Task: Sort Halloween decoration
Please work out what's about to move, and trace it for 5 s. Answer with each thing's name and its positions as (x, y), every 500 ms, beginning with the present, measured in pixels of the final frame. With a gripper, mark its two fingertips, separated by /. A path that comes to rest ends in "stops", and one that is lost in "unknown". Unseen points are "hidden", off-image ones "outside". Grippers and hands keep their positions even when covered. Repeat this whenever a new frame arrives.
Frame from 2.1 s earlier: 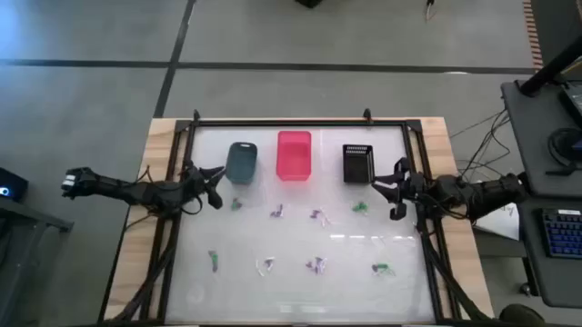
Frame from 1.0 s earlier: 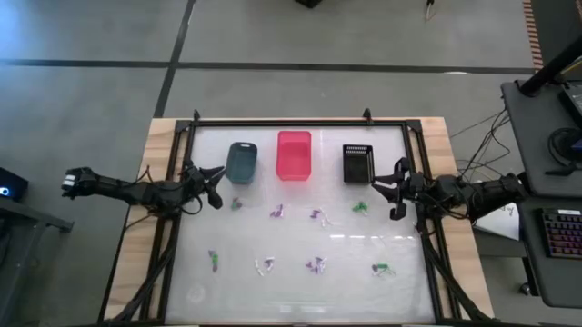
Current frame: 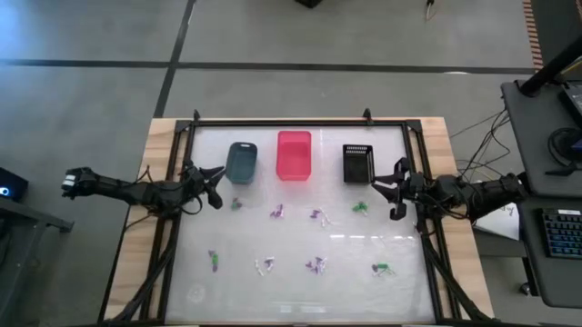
robot's left gripper: (225, 168)/(226, 170) (225, 168)/(226, 170) (224, 160)/(225, 161) (237, 171)/(237, 172) (245, 171)/(246, 173) (258, 177)/(260, 178) stops
robot's right gripper: (367, 188)/(368, 182) (367, 187)/(368, 182) (368, 176)/(370, 173) (373, 176)/(377, 175) (372, 193)/(375, 191) (367, 197)/(370, 195) (365, 212)/(369, 210) (373, 226)/(377, 225) (364, 222)/(368, 219) (365, 216)/(369, 213) (349, 212)/(349, 212)

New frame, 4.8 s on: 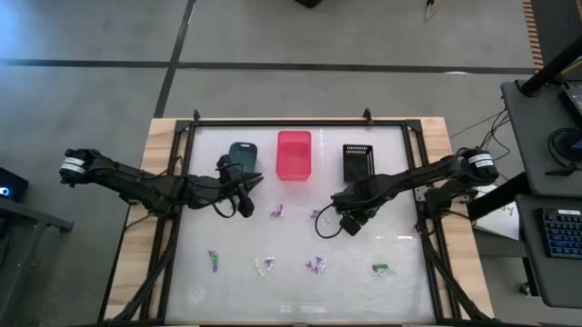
robot's right gripper: (359, 218)/(361, 215) (362, 207)/(365, 204) (364, 208)/(368, 203) (365, 206)/(369, 203) (361, 207)/(364, 203) (361, 207)/(364, 205) (362, 206)/(362, 206) (342, 190)/(342, 190) (297, 153)/(297, 153) (295, 142)/(295, 141) (293, 144)/(297, 139)

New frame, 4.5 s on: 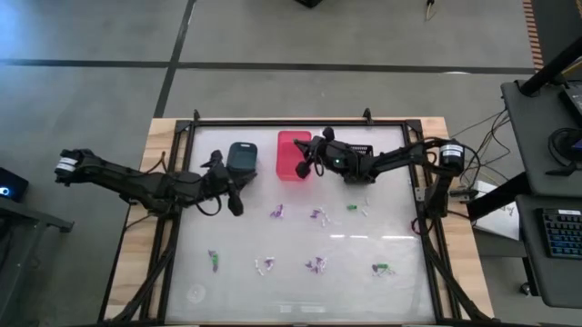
small green decoration: (295, 141) (290, 148) (286, 155) stops
robot's left gripper: (256, 171)/(257, 173) (258, 173)/(259, 175) (259, 174)/(260, 176) (270, 191)/(270, 193) (249, 212)/(250, 214) (257, 226)/(258, 228) (270, 224)/(269, 230) (274, 213)/(273, 222) (273, 207)/(273, 216) stops
robot's right gripper: (295, 142)/(295, 141) (293, 144)/(297, 139) (302, 183)/(304, 178) (326, 242)/(326, 239) (339, 245)/(340, 242) (336, 239)/(336, 236) (333, 235)/(334, 232) (329, 228)/(330, 225) stops

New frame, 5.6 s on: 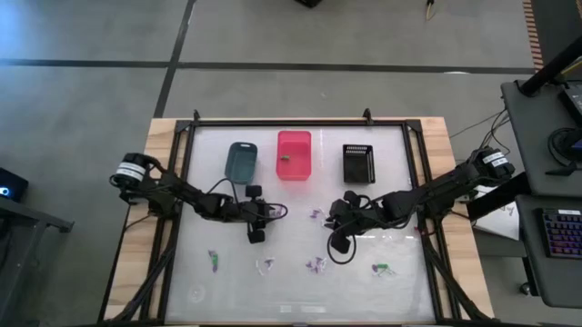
small purple decoration: (274, 214) (274, 214) (274, 213) (260, 186) hidden hidden hidden hidden hidden hidden hidden
robot's left gripper: (275, 210)/(275, 218) (274, 213)/(274, 215) (273, 214)/(273, 214) (257, 183)/(257, 183) (240, 158)/(240, 158) (240, 157)/(240, 157) (239, 154)/(241, 158) (252, 140)/(254, 144) (255, 134)/(257, 138) stops
robot's right gripper: (325, 225)/(326, 222) (325, 225)/(326, 222) (325, 225)/(326, 222) (321, 214)/(322, 211) (316, 184)/(318, 181) (322, 183)/(324, 180) (323, 187)/(325, 184) (332, 218)/(334, 216) (365, 220)/(368, 218) (377, 249)/(380, 247) (400, 276)/(401, 272)

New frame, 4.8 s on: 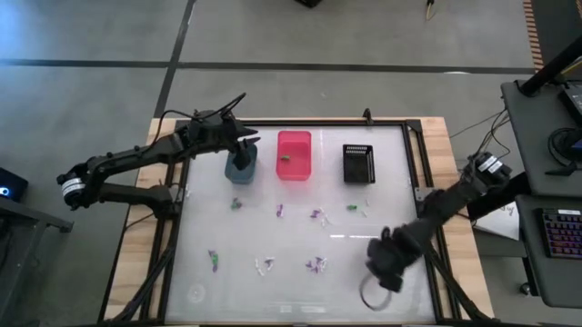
robot's left gripper: (258, 133)/(260, 138) (258, 133)/(260, 138) (267, 152)/(266, 157) (267, 161)/(265, 166) (267, 161)/(265, 166) (267, 161)/(265, 166) (267, 161)/(265, 166) (267, 161)/(265, 166) (268, 159)/(266, 164) stops
robot's right gripper: (396, 272)/(397, 268) (397, 270)/(397, 266) (395, 271)/(396, 263) (397, 273)/(398, 266) (396, 273)/(397, 266) (396, 271)/(396, 265) (394, 267)/(394, 264) (394, 265)/(394, 265) (391, 253)/(391, 253) (355, 198)/(355, 198) (357, 164)/(357, 164)

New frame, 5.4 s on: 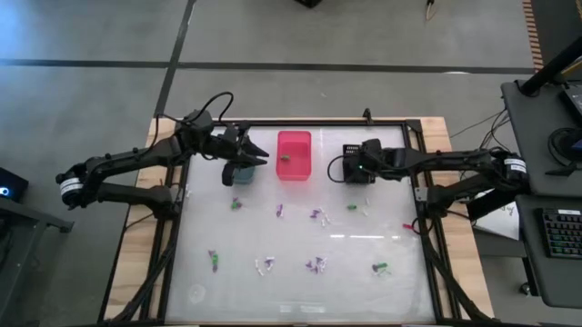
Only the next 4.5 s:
small purple decoration: (278, 213) (278, 213) (278, 213) (278, 213) (278, 213) (278, 213) (278, 213) (279, 212) (277, 206) (266, 185)
robot's left gripper: (268, 156)/(267, 161) (268, 157)/(267, 162) (269, 183)/(269, 187) (263, 204)/(263, 209) (273, 205)/(273, 213) (280, 209)/(280, 217) (280, 209)/(280, 215) (279, 212)/(279, 213) (278, 211)/(278, 211) (252, 168)/(252, 168)
robot's right gripper: (360, 161)/(360, 161) (355, 161)/(362, 159) (343, 167)/(349, 164) (339, 185)/(344, 180) stops

